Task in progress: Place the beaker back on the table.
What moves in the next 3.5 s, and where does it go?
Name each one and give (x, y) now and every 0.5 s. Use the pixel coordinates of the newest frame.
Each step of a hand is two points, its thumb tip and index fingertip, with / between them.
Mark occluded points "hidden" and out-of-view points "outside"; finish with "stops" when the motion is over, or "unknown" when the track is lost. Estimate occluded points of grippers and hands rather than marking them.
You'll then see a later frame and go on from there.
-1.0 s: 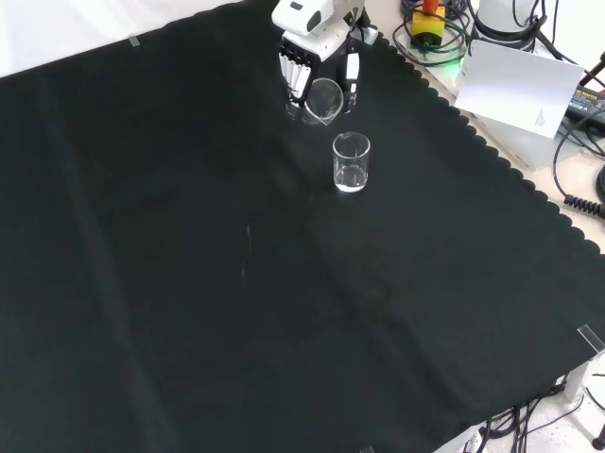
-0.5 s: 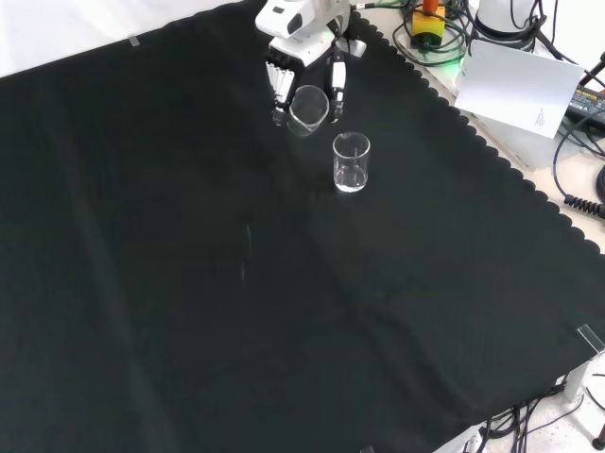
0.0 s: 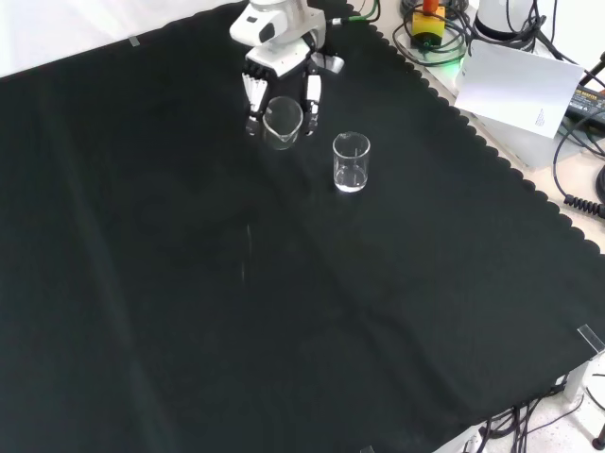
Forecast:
clear glass beaker: (282, 124) (256, 146) (248, 162) (239, 177) stops
white robot hand: (309, 133)/(251, 131) (284, 156)/(226, 153) (275, 169)/(217, 167) (266, 182)/(208, 180) (263, 182)/(209, 182) (261, 175)/(205, 173) (258, 164)/(196, 160) (253, 132)/(180, 119)

